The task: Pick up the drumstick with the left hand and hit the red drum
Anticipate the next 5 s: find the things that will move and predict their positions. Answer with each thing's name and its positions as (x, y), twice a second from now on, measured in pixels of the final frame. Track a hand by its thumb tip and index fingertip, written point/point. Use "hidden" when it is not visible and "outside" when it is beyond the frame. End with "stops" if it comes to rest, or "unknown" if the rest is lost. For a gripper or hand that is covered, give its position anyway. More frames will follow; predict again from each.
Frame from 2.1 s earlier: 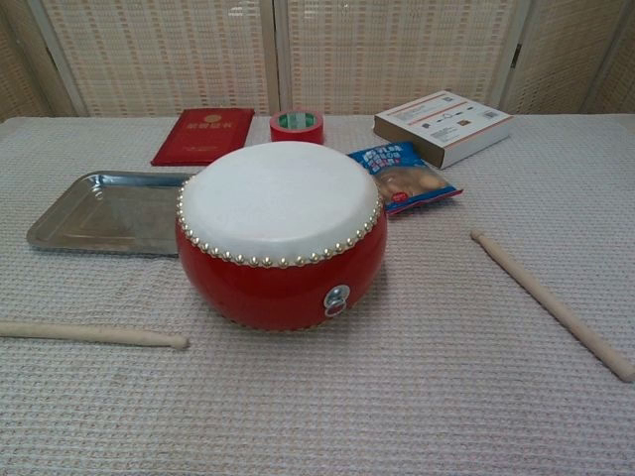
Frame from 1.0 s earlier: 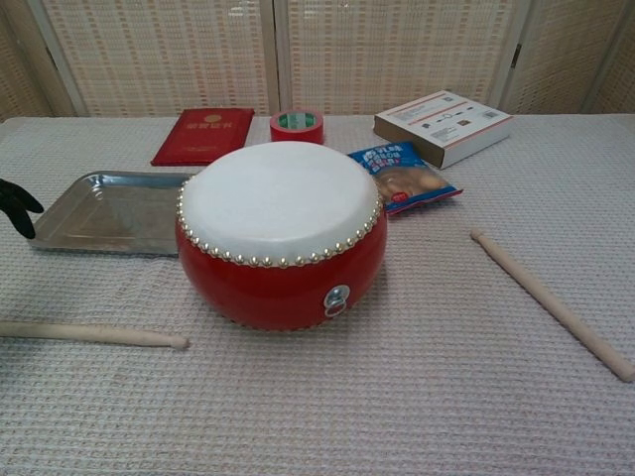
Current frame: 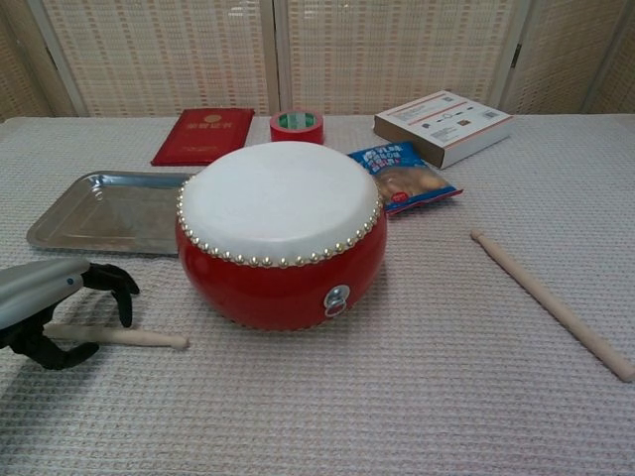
wooden drumstick: (75, 333) (81, 332) (79, 326) (68, 290) (72, 238) (47, 236) (34, 246) (21, 268) (27, 276) (45, 284) (61, 292)
left robot hand: (97, 346)/(127, 326) (106, 346)/(129, 332) (109, 342)/(128, 328) (101, 301)/(111, 280) (68, 235)/(71, 201) (29, 218)/(42, 202) (38, 208)/(44, 193) (64, 219)/(58, 200) (84, 237)/(74, 215) (87, 283)/(89, 247) (81, 322)/(86, 278)

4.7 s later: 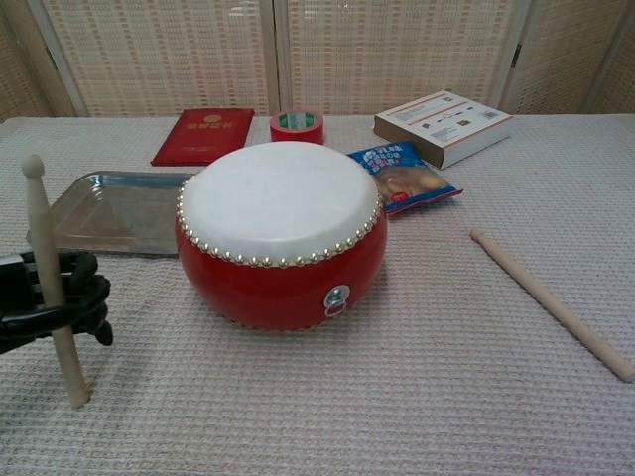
wooden drumstick: (54, 288) (66, 295) (60, 297) (57, 298) (56, 299) (65, 305) (62, 291) (67, 222) (121, 151) (166, 143) (183, 149)
left robot hand: (87, 308)/(95, 263) (77, 331)/(79, 288) (78, 337)/(54, 312) (89, 369)/(46, 338) (96, 389)/(39, 357) (96, 384)/(31, 362) (98, 353)/(23, 336) (101, 271)/(22, 251) (124, 183)/(63, 159) (145, 164)/(106, 142) (160, 169)/(124, 146)

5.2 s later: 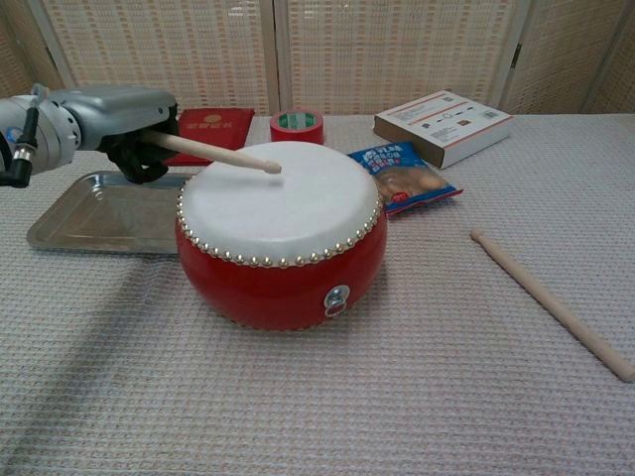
wooden drumstick: (188, 147) (195, 117) (195, 119) (189, 139) (191, 152) (192, 147) (192, 144) (192, 147) (188, 115) (189, 119) (185, 158)
left robot hand: (167, 169)/(128, 142) (180, 147)/(139, 122) (174, 145)/(139, 121) (163, 156)/(134, 138) (168, 173)/(138, 153) (171, 169)/(137, 147) (171, 164)/(137, 143) (173, 167)/(141, 147) (172, 145)/(132, 120) (172, 148)/(133, 123) (168, 178)/(137, 160)

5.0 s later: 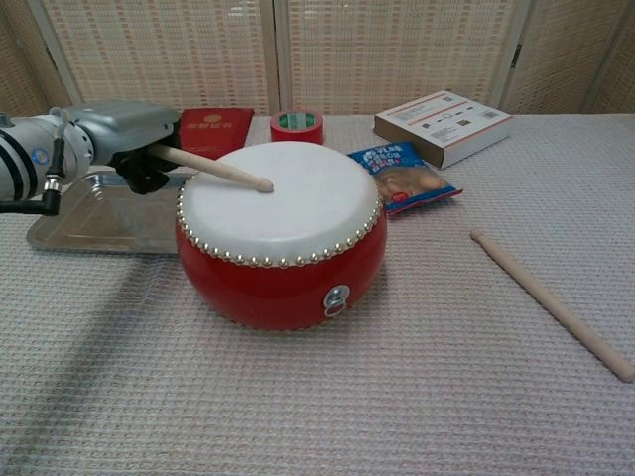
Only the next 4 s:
wooden drumstick: (185, 158) (180, 123) (166, 131) (143, 127) (157, 161) (159, 181) (162, 189) (171, 206) (169, 192)
left robot hand: (168, 178)/(137, 160) (165, 150)/(128, 126) (149, 157)/(118, 136) (125, 154)/(99, 134) (129, 181)/(113, 163) (136, 189)/(151, 187) (134, 203)/(167, 157) (132, 216)/(169, 155) (132, 207)/(166, 141)

